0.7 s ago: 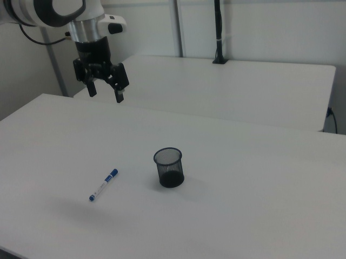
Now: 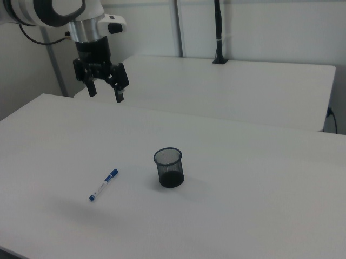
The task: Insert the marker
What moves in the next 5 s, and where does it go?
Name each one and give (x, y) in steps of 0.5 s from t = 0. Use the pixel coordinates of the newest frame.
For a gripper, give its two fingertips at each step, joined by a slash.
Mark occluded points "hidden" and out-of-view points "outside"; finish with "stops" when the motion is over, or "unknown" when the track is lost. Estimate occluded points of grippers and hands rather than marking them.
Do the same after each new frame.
blue and white marker: (104, 185) (104, 185) (104, 185) (104, 185) (104, 185) (104, 185) (104, 185) (104, 185) (105, 179) (107, 173) (128, 158)
gripper: (120, 101)/(96, 96) (121, 101)/(96, 96) (125, 107)/(96, 105) (127, 132)/(99, 129) (124, 154)/(97, 152) (119, 161)/(98, 157) (123, 162)/(103, 158) (121, 172)/(103, 169) (113, 176)/(108, 175) (118, 164)/(114, 164) (132, 125)/(128, 124)

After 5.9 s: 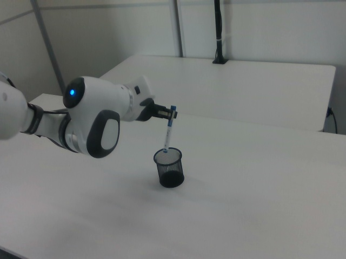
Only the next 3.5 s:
blue and white marker: (169, 129) (171, 142) (171, 153) (169, 163) stops
gripper: (175, 114)/(171, 113) (178, 128)/(174, 127) (176, 138)/(172, 138) (180, 139)/(169, 138) (185, 130)/(164, 125) (174, 114)/(156, 106) (135, 112)/(120, 103) (131, 110)/(112, 104)

